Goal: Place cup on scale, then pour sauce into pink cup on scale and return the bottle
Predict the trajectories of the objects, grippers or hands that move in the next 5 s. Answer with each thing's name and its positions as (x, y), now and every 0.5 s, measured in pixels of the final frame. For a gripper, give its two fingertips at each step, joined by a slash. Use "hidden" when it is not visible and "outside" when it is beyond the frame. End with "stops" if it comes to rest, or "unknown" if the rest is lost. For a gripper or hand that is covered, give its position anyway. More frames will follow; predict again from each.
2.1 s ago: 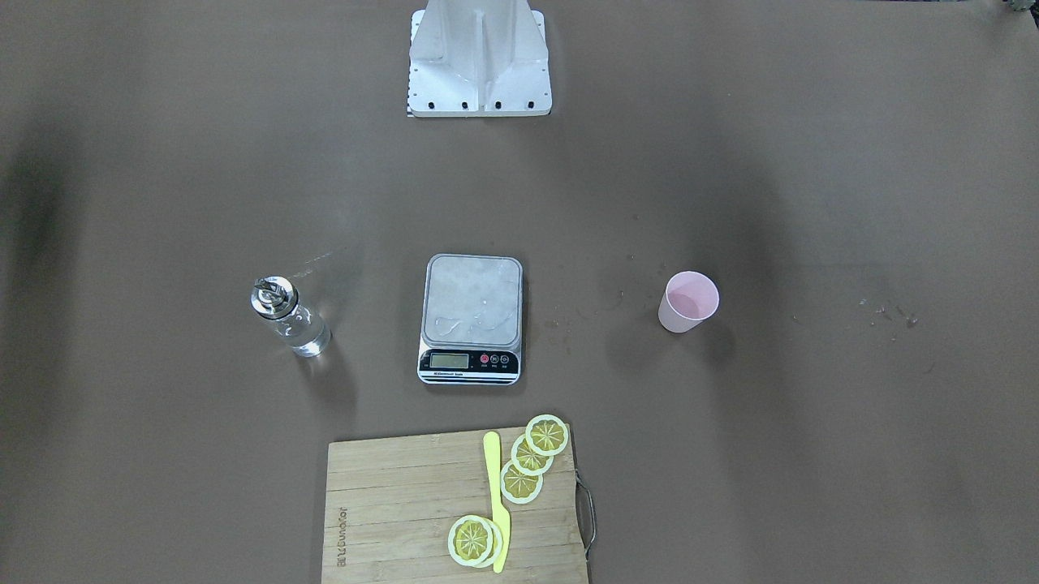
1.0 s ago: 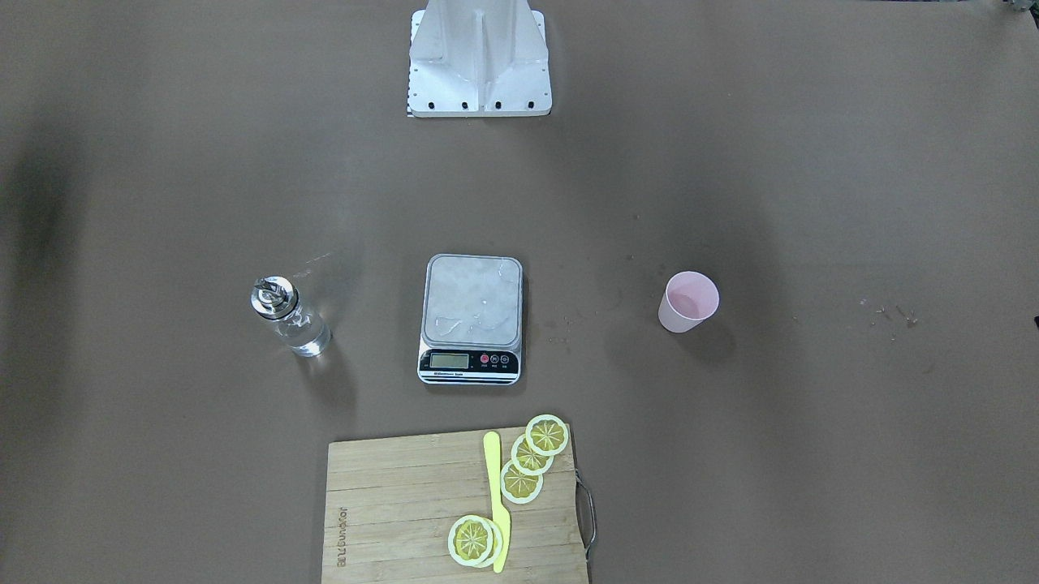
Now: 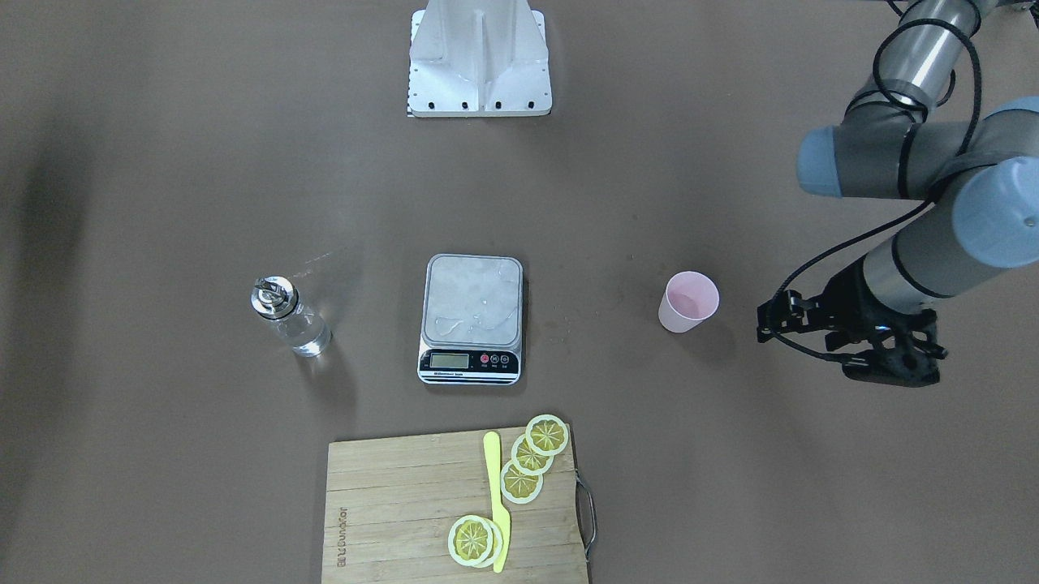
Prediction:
pink cup: (688, 302) (688, 302) (688, 302) (688, 302) (688, 302) (681, 301) (674, 299) (659, 298) (611, 295) (563, 292) (531, 292)
robot's left gripper: (830, 346)/(766, 337) (767, 329)/(706, 321) (742, 311)/(684, 303) (743, 301)/(686, 292) (746, 304)/(691, 295) (735, 304)/(691, 298) (707, 301)/(700, 300) (684, 301)/(682, 301) (644, 298)/(642, 298) (592, 289)/(590, 289) (545, 281)/(543, 281)
robot's right gripper: outside outside outside outside outside (9, 249)/outside (36, 247)/outside (61, 247)/outside (134, 249)/(75, 292) (197, 255)/(140, 296) (247, 264)/(190, 304)

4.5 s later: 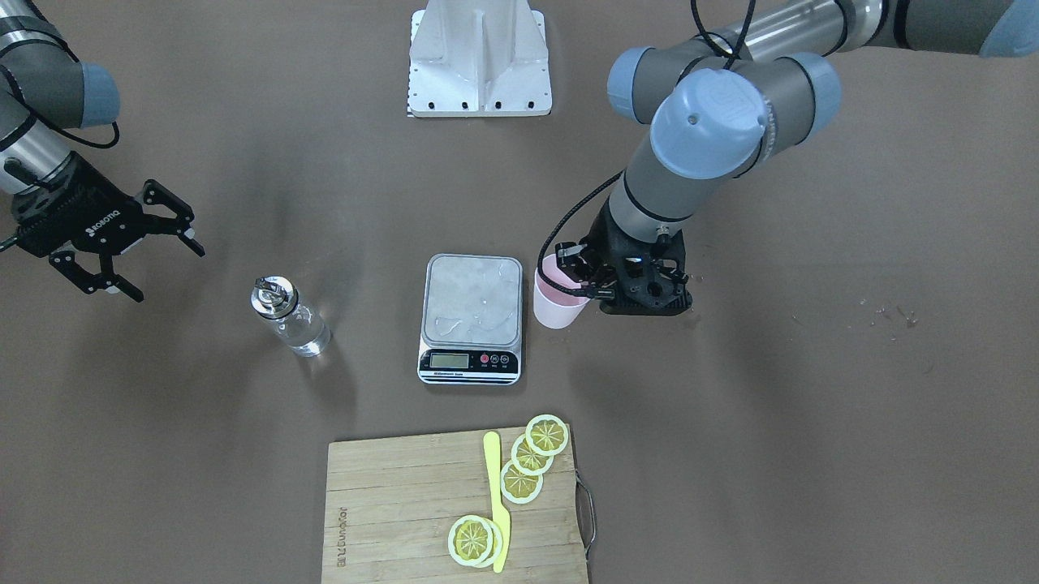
pink cup: (560, 292) (529, 292) (499, 292) (487, 294) (483, 296) stops
robot's left gripper: (588, 288)/(586, 288) (543, 281)/(541, 281) (520, 290)/(518, 290) (512, 296)/(510, 296) (508, 295)/(506, 295) stops
robot's right gripper: (201, 255)/(143, 296) (251, 265)/(193, 305) (280, 268)/(224, 306) (291, 276)/(235, 313) (296, 281)/(239, 317) (302, 285)/(246, 320) (311, 287)/(255, 322) (311, 293)/(255, 327) (315, 299)/(258, 333) (320, 304)/(264, 338) (322, 305)/(265, 339)

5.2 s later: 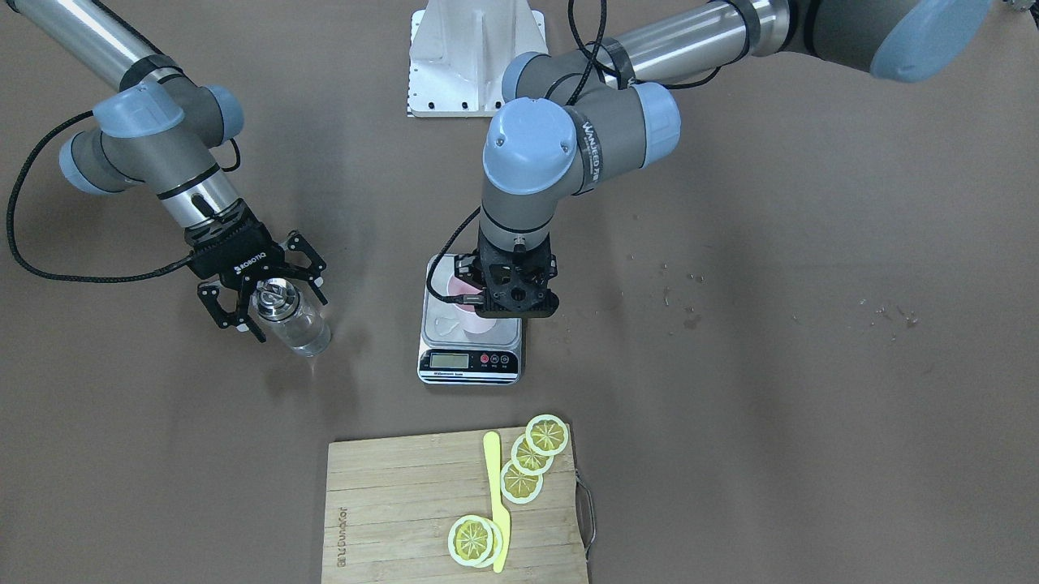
clear glass bottle with metal spout: (294, 320) (297, 320) (298, 320) (300, 321) (301, 317) (302, 309) (308, 304) (314, 298) (320, 295) (328, 311) (336, 321)
robot's left gripper: (500, 295)/(499, 295) (500, 295)/(499, 295) (499, 293)/(497, 293) (506, 293)/(492, 292) (534, 282)/(479, 280) (598, 278)/(535, 271) (678, 284)/(614, 273) (759, 290)/(693, 275) (804, 290)/(738, 275) (814, 289)/(748, 276) (814, 290)/(748, 276)
robot's right gripper: (322, 306)/(266, 340) (327, 307)/(272, 340) (321, 318)/(281, 341) (322, 319)/(282, 342) (326, 320)/(285, 343) (327, 311)/(285, 333) (333, 287)/(288, 309) (330, 285)/(286, 307) (340, 293)/(298, 316) (347, 308)/(308, 329) (351, 325)/(317, 341)

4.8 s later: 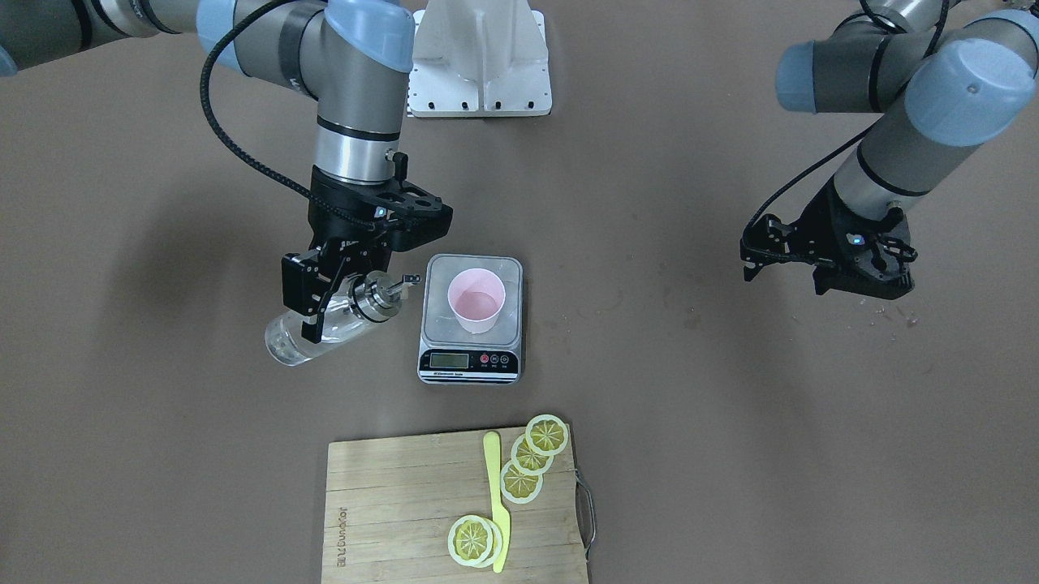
clear glass bottle with metal spout: (333, 321) (341, 320) (350, 320) (355, 322) (353, 328) (348, 335) (352, 337) stops
robot's left gripper: (814, 290)/(748, 276) (821, 289)/(756, 276) (874, 281)/(814, 268) (958, 271)/(898, 257) (1006, 260)/(948, 246) (1029, 252)/(971, 240) outside/(993, 236) outside/(1030, 230) outside stops
robot's right gripper: (351, 320)/(313, 339) (352, 326)/(323, 341) (361, 322)/(338, 334) (368, 324)/(348, 335) (357, 331)/(345, 342) (351, 338)/(343, 348) (354, 342)/(349, 350) (358, 342)/(354, 350) (361, 342)/(359, 348) stops

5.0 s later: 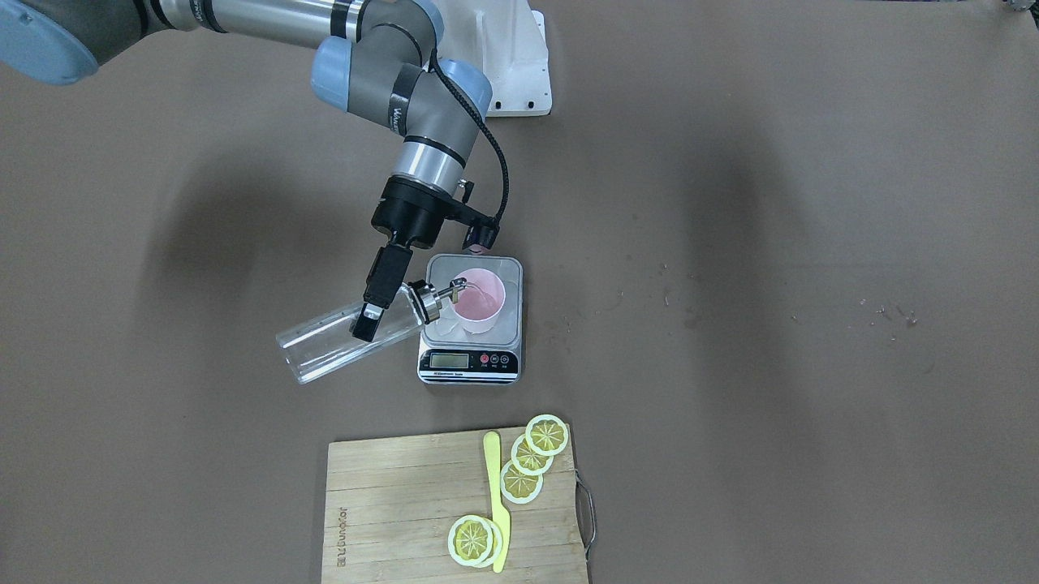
clear glass bottle with metal spout: (357, 334) (354, 335) (352, 339) (351, 352) (351, 364) (299, 392) (234, 414) (177, 411) (122, 405) (95, 380) (69, 354)
robot's right gripper: (358, 339)/(360, 341) (354, 340)/(357, 342) (352, 342)/(354, 343) (360, 352)/(355, 356) (365, 366)/(346, 377) (333, 389)/(298, 407) (249, 422)/(199, 447) (185, 427)/(126, 453) (157, 406)/(98, 428) (124, 370)/(67, 391) (100, 349)/(45, 369)

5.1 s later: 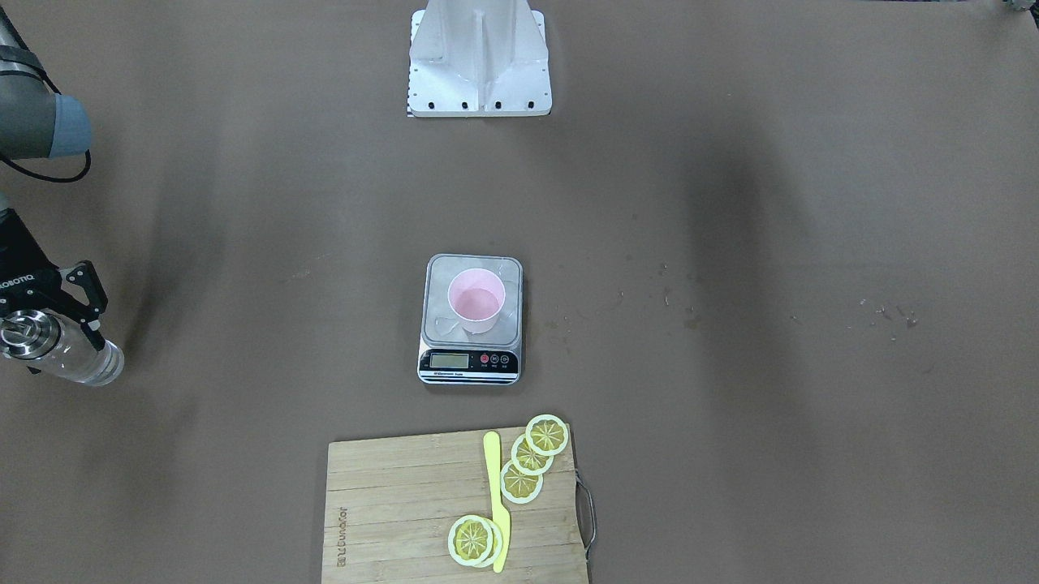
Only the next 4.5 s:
clear glass bottle with metal spout: (63, 349) (78, 354) (89, 357) (98, 358) (106, 358) stops
robot's right gripper: (97, 349)/(41, 369) (103, 355)/(49, 373) (131, 358)/(79, 377) (139, 358)/(88, 378) (141, 358)/(91, 378) (145, 354)/(86, 378) (150, 347)/(78, 377) (144, 346)/(73, 375) (133, 342)/(62, 370) (116, 327)/(45, 354)

